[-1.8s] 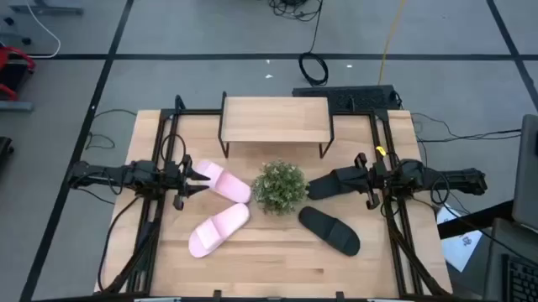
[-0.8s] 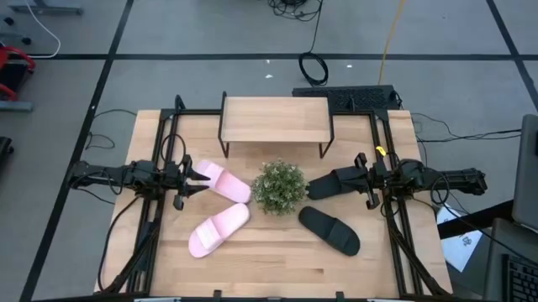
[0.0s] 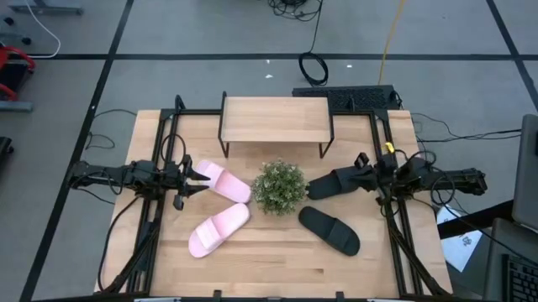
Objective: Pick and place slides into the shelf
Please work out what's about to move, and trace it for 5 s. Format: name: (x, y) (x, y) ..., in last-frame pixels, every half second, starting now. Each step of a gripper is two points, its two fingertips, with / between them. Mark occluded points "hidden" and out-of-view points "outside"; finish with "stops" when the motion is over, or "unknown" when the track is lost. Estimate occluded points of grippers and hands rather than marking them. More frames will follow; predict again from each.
robot's left gripper: (210, 181)/(209, 188) (210, 180)/(209, 187) (203, 167)/(201, 173) (198, 157)/(195, 163) (211, 151)/(213, 158) (210, 176)/(215, 181) (217, 177)/(223, 182) (217, 177)/(223, 182) (214, 177)/(220, 181) (211, 174)/(224, 181) (212, 178)/(225, 186)
robot's right gripper: (345, 180)/(345, 180) (365, 156)/(365, 155) (379, 138)/(378, 138) (380, 137)/(380, 136) (385, 129)/(385, 129) (385, 129)/(385, 129) (382, 127)/(382, 127) stops

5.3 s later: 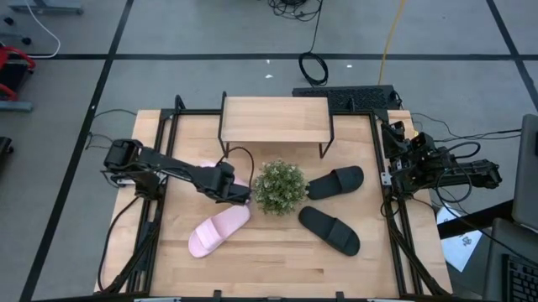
pink slide sandal: (223, 181) (223, 181) (223, 181) (221, 181) (213, 178) (217, 159) (224, 128) (245, 103) (249, 108) (241, 112) (238, 116)
robot's left gripper: (211, 179)/(223, 187) (204, 175)/(215, 182) (205, 177)/(214, 182) (209, 176)/(211, 177) (198, 177)/(198, 177) (207, 148)/(207, 148) (218, 109)/(218, 109) (239, 88)/(239, 88) (243, 92)/(243, 92) (237, 96)/(237, 96) (234, 100)/(234, 100)

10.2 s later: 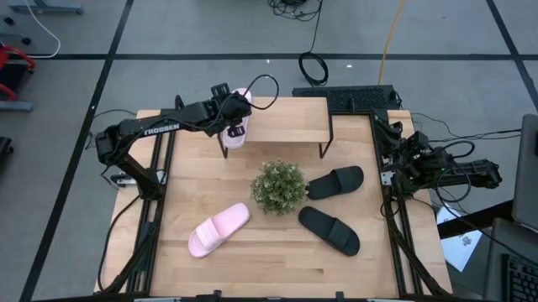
robot's left gripper: (234, 99)/(237, 109) (230, 104)/(232, 115) (212, 145)/(214, 157) (204, 177)/(208, 189) (200, 211)/(206, 221) (189, 222)/(197, 229) (190, 242)/(201, 244) (204, 253)/(214, 253) (193, 250)/(205, 252) (209, 228)/(217, 236) (201, 226)/(203, 238)
robot's right gripper: (375, 126)/(376, 122) (375, 126)/(376, 122) (374, 126)/(375, 122) (374, 127)/(374, 123) (374, 128)/(374, 124) (379, 136)/(378, 131) stops

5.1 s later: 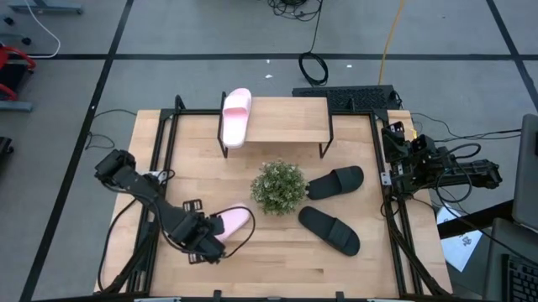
robot's left gripper: (198, 224)/(199, 237) (197, 233)/(195, 245) (196, 231)/(196, 243) (196, 234)/(195, 245) (196, 227)/(196, 238) (198, 228)/(198, 239) (200, 226)/(199, 237) (203, 223)/(203, 233) (208, 217)/(208, 227) (214, 224)/(214, 225) (209, 221)/(209, 222)
robot's right gripper: (384, 135)/(382, 129) (381, 134)/(380, 129) (379, 133)/(379, 128) (378, 132)/(378, 127) (379, 132)/(378, 127) (375, 133)/(374, 128) (368, 135)/(367, 130) (365, 136)/(365, 130) (357, 138)/(357, 133) stops

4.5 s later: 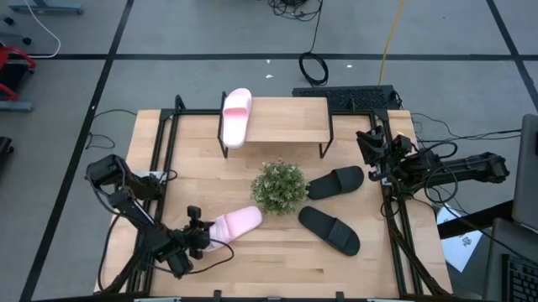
pink slide sandal: (229, 229) (218, 232) (208, 236) (202, 239) (210, 245) (221, 243) (246, 212) (270, 189) (283, 179) (284, 172) (284, 169)
robot's left gripper: (214, 224)/(214, 225) (209, 221)/(209, 222) (183, 223)/(183, 223) (184, 230)/(184, 230) (190, 235)/(190, 235) (202, 238)/(202, 238) (223, 211)/(223, 211) (248, 171)/(248, 171) (261, 164)/(261, 164) (262, 157)/(262, 157) (262, 147)/(262, 147)
robot's right gripper: (357, 138)/(356, 133) (358, 137)/(357, 132) (359, 137)/(358, 132) (362, 136)/(361, 131) (362, 136)/(360, 131) (362, 136)/(361, 131) (363, 138)/(361, 133) (342, 138)/(341, 131) (350, 150)/(348, 143) (351, 164)/(345, 153) (340, 167)/(334, 155)

